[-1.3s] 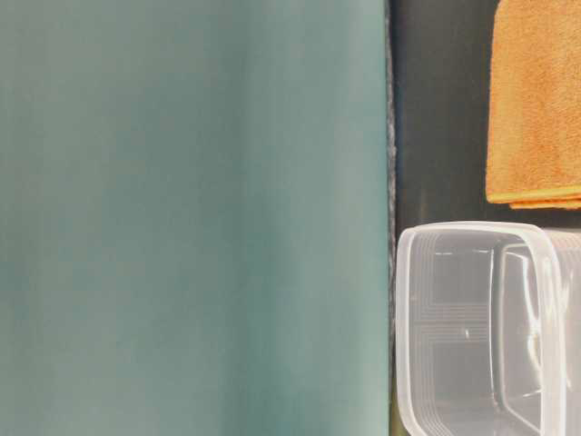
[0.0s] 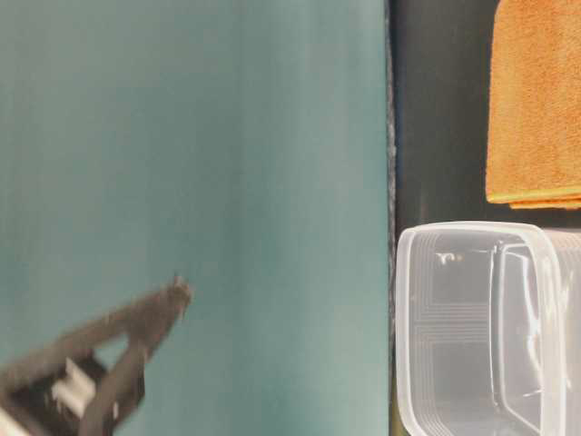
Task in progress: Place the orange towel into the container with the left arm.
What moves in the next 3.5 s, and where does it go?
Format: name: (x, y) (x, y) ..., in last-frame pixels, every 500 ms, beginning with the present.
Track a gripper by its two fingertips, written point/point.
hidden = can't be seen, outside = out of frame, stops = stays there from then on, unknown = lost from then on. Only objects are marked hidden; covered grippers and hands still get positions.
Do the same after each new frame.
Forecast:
orange towel: (536, 104) (536, 104) (537, 103) (545, 100) (420, 107) (323, 236) (348, 323) (387, 323)
robot gripper: (190, 296)/(182, 281) (368, 145)/(361, 124) (538, 86)/(536, 64) (579, 78)/(579, 64) (410, 93)/(408, 84) (289, 257)/(285, 245) (313, 362)/(309, 349) (347, 359)/(342, 347)

